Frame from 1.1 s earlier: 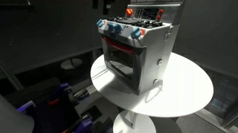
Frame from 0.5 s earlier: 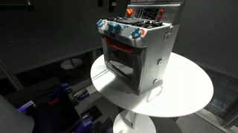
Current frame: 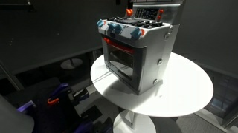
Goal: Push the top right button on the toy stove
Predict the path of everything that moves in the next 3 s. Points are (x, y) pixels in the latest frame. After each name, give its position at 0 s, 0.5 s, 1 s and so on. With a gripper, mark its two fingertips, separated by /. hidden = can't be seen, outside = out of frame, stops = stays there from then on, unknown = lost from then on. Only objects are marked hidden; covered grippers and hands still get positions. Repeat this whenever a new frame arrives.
robot gripper: (118, 4)/(130, 9) (138, 8)/(151, 10) (146, 8)/(159, 10) (153, 9)/(167, 10) (160, 10)/(174, 10) (155, 8)/(169, 7) (150, 6)/(164, 4)

